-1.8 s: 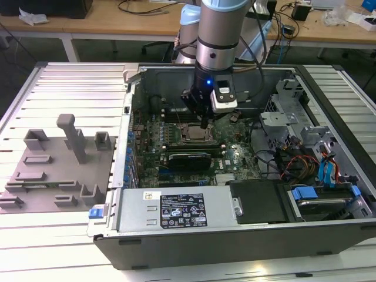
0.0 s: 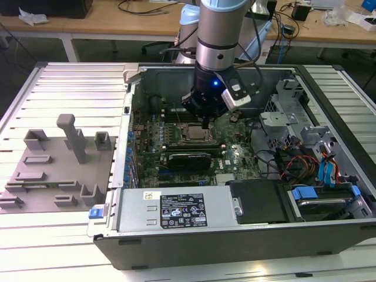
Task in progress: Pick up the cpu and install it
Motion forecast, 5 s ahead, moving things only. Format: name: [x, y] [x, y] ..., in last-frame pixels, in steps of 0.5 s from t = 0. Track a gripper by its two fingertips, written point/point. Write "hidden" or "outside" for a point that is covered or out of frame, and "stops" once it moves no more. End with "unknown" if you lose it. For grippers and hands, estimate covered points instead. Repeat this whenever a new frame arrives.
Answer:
gripper: [204, 128]/[204, 128] [201, 128]/[201, 128] [195, 130]/[194, 130] [191, 132]/[191, 132] [188, 133]/[188, 133] [186, 134]/[186, 134] stops

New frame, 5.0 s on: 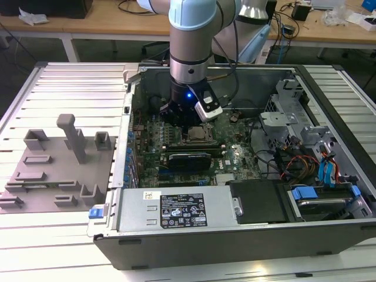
gripper: [184, 136]/[184, 136] [185, 134]/[184, 134] [185, 132]/[185, 132] [187, 130]/[187, 130] [196, 130]/[196, 130] [198, 130]/[198, 130] [198, 129]/[198, 129] [198, 129]/[198, 129] [198, 129]/[198, 129] [197, 129]/[196, 129] [186, 129]/[186, 129]

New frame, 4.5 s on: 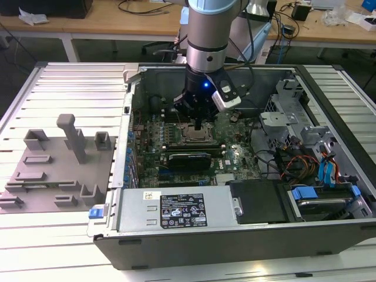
gripper: [197, 129]/[196, 129] [186, 129]/[186, 129] [180, 129]/[179, 129] [176, 129]/[176, 129] [172, 128]/[172, 128] [172, 125]/[172, 125] [172, 123]/[172, 123] [172, 120]/[172, 120] [171, 118]/[170, 118] [170, 114]/[170, 114] [173, 114]/[173, 114]

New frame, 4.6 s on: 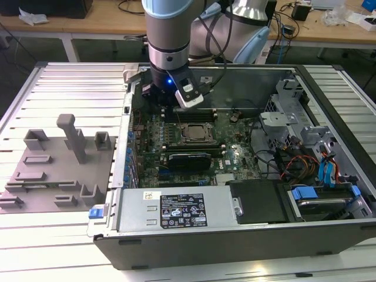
thin metal CPU socket lever: [178, 116] [181, 117] [183, 117] [186, 118] stops
gripper: [170, 114]/[170, 114] [174, 114]/[174, 114] [180, 114]/[180, 114] [189, 114]/[188, 114] [196, 114]/[196, 114] [199, 114]/[199, 114] [198, 114]/[198, 114] [194, 114]/[194, 114] [191, 115]/[190, 115] stops

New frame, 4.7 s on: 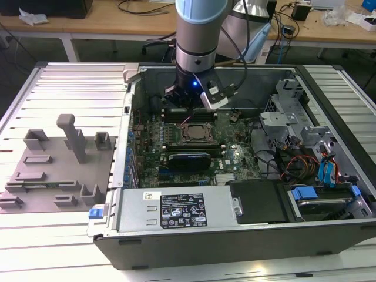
thin metal CPU socket lever: [187, 119] [188, 119] [189, 120] [190, 120] [191, 120] [193, 120] stops
gripper: [189, 115]/[189, 115] [190, 115]/[190, 115] [194, 115]/[194, 115] [198, 116]/[198, 116] [197, 117]/[197, 117] [196, 117]/[195, 117] stops

